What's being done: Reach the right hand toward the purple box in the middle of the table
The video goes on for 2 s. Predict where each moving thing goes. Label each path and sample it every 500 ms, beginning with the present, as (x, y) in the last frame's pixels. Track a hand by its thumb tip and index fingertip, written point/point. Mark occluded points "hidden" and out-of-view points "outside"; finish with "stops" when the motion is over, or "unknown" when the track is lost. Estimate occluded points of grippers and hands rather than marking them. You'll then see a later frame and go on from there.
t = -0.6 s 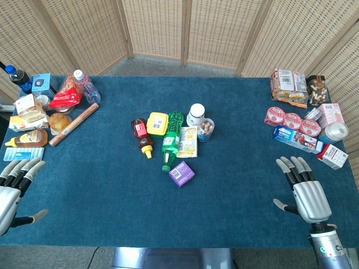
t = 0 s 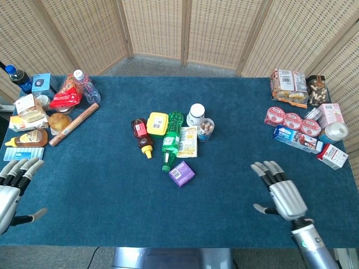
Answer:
left robot hand: (46, 210)/(43, 161) (44, 207)/(39, 159) (42, 205)/(37, 158) stops
right robot hand: (255, 205)/(252, 166) (217, 201)/(206, 164) (197, 193)/(182, 159) (193, 189)/(178, 157) (190, 188)/(178, 164)

